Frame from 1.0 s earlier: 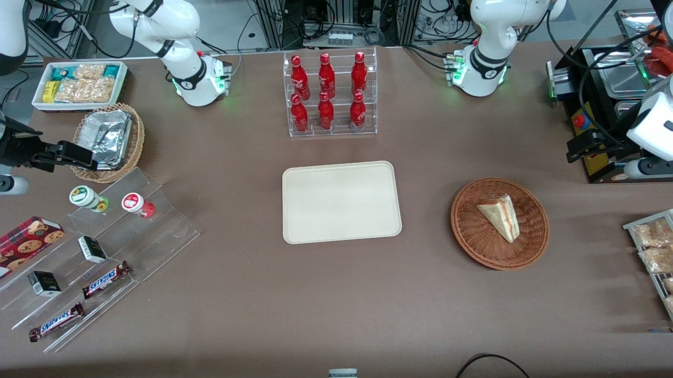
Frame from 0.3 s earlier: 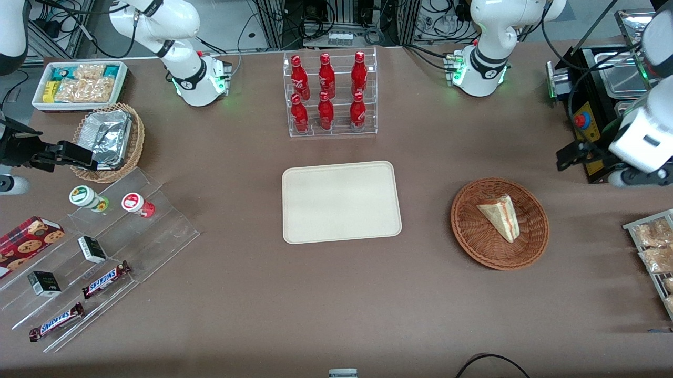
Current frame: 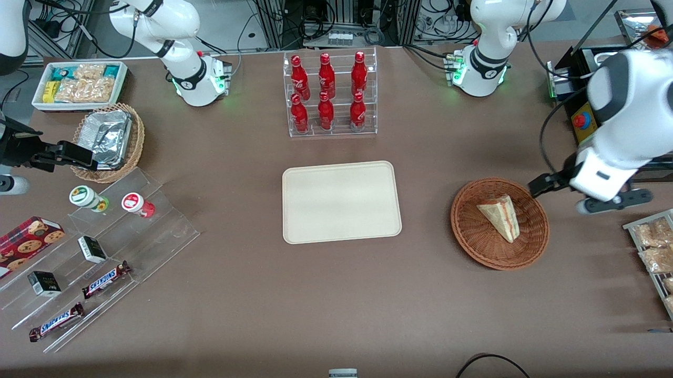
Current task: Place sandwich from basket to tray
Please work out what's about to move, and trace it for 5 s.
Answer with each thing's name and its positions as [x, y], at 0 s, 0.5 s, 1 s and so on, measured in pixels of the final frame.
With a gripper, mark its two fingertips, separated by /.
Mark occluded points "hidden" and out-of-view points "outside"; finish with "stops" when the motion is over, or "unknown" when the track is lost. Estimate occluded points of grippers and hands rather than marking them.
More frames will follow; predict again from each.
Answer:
wrapped triangular sandwich: [502, 216] [502, 216] [502, 216] [502, 216] [502, 216] [496, 216] [463, 212] [410, 207] [367, 201] [341, 195] [341, 195]
gripper: [533, 195]/[569, 187] [507, 213]/[532, 198] [498, 215]/[521, 200] [492, 217]/[516, 203] [494, 215]/[508, 206] [494, 211]/[500, 208] [473, 199]/[478, 198] [397, 189]/[403, 188] [355, 189]/[359, 188] [340, 182]/[344, 182] [339, 185]/[343, 185]

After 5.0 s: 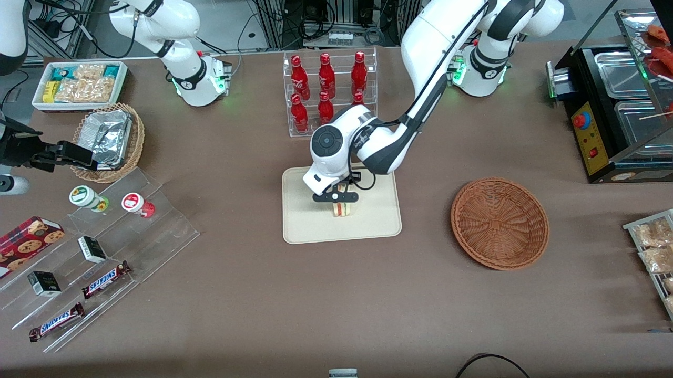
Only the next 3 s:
gripper: [339, 185]/[343, 185] [333, 186]/[347, 186] [335, 186]/[365, 181] [420, 186]/[456, 179] [482, 162]/[522, 162] [513, 154]/[554, 157] [522, 151]/[563, 155]

